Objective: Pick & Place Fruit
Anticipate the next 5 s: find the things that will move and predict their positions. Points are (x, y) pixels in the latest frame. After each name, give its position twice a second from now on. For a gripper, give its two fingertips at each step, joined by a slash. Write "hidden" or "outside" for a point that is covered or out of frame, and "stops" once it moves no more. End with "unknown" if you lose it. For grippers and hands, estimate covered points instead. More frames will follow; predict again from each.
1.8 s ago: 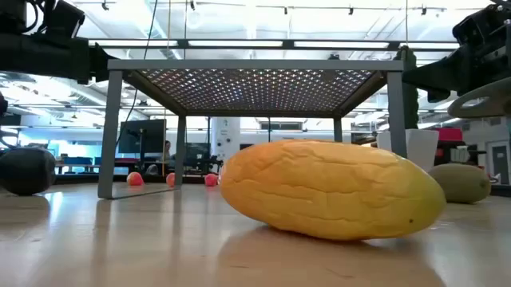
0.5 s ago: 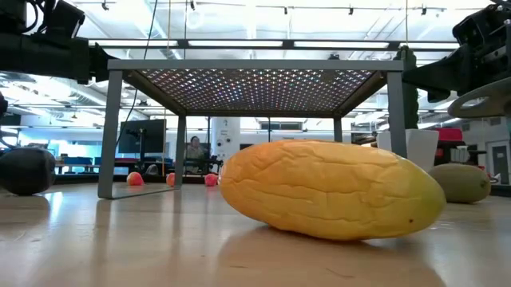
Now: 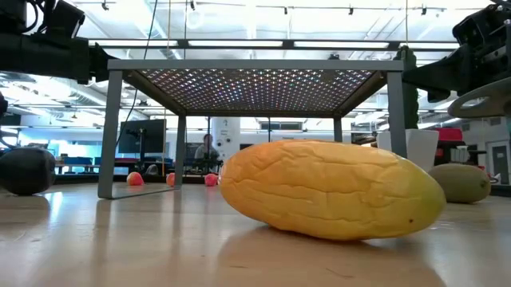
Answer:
robot's left gripper: (140, 71)/(142, 70) (140, 71)/(142, 70) (140, 71)/(142, 70) (140, 71)/(142, 71) (140, 71)/(142, 71) (140, 71)/(142, 71) (140, 71)/(142, 70) (140, 73)/(142, 63) (140, 71)/(142, 58) (141, 53)/(140, 45) (138, 32)/(138, 32)
robot's right gripper: (402, 76)/(400, 77) (402, 76)/(400, 77) (402, 76)/(400, 77) (402, 76)/(400, 77) (402, 76)/(400, 77) (402, 76)/(400, 77) (402, 76)/(400, 77) (412, 35)/(409, 38) (416, 18)/(413, 21) (397, 42)/(397, 45) (398, 42)/(397, 45)

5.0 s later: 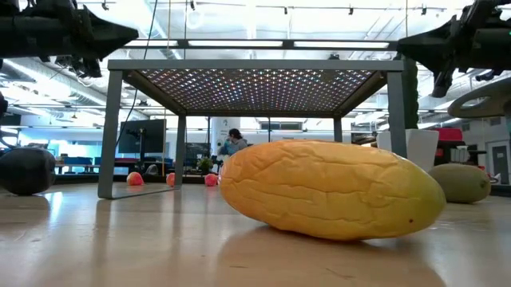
teal colander with gray rim: (489, 100) (489, 100) (489, 100) (489, 100) (489, 100) (489, 100) (488, 103) (488, 102) (489, 95) (491, 84) hidden
robot's left gripper: (138, 32)/(138, 32) (135, 24)/(135, 24) (135, 23)/(135, 22) (140, 15)/(140, 13) outside outside outside stops
robot's right gripper: (398, 42)/(397, 45) (425, 16)/(421, 21) outside outside outside outside outside outside outside outside outside

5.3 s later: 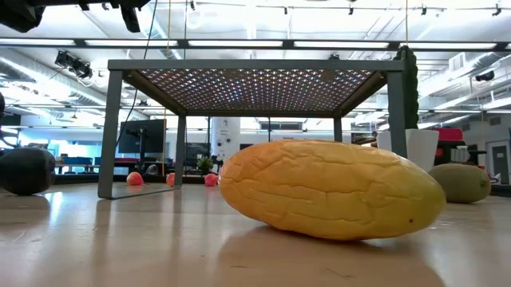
robot's right gripper: outside (305, 35)/(305, 36) (313, 56)/(313, 57) (315, 63)/(316, 66) (309, 50)/(311, 60) outside/(323, 15) (415, 0)/(404, 21) (494, 76)/(475, 87) (500, 97)/(476, 102) (494, 57)/(467, 67) outside/(489, 121)

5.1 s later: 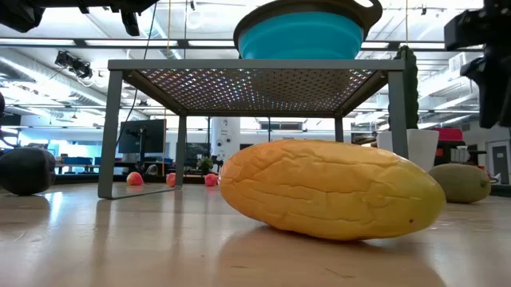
brown-green kiwi: (457, 183) (457, 183) (457, 183) (459, 183) (464, 183) (472, 183) (464, 147) (432, 58) hidden hidden hidden
robot's right gripper: (503, 126)/(485, 126) (484, 149)/(477, 151) (443, 142)/(449, 147) (437, 162)/(452, 169) (435, 182)/(451, 187) (435, 189)/(451, 192) (447, 186)/(455, 189) (408, 64)/(415, 74) outside outside/(298, 8) outside

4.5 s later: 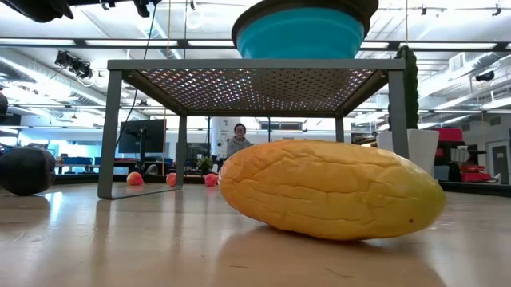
teal colander with gray rim: (302, 43) (302, 43) (305, 42) (310, 41) (306, 49) (306, 49) (306, 50) (305, 51) stops
robot's left gripper: outside outside outside outside outside outside outside outside outside outside (159, 49)/(150, 42)
robot's right gripper: outside/(298, 8) outside outside outside/(355, 2) outside (427, 18)/(406, 44) (392, 73)/(383, 83) (404, 10)/(380, 46) (414, 28)/(391, 56) (440, 43)/(420, 65) (446, 31)/(417, 57)

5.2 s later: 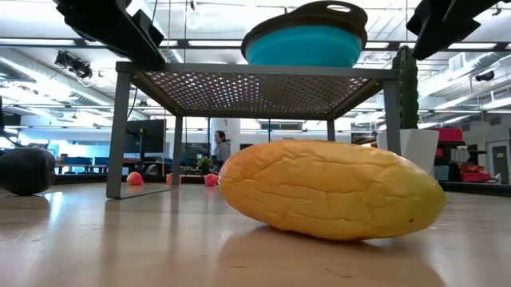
robot's left gripper: (161, 66)/(155, 61) (147, 64)/(139, 59) outside outside outside outside outside outside stops
robot's right gripper: (445, 28)/(417, 56) outside/(392, 13) (382, 78)/(374, 85) (387, 70)/(376, 81) outside/(354, 5) outside/(316, 16) (307, 54)/(319, 125) (267, 12)/(290, 79) (263, 29)/(289, 76) (280, 140)/(304, 152) (306, 207)/(325, 198)

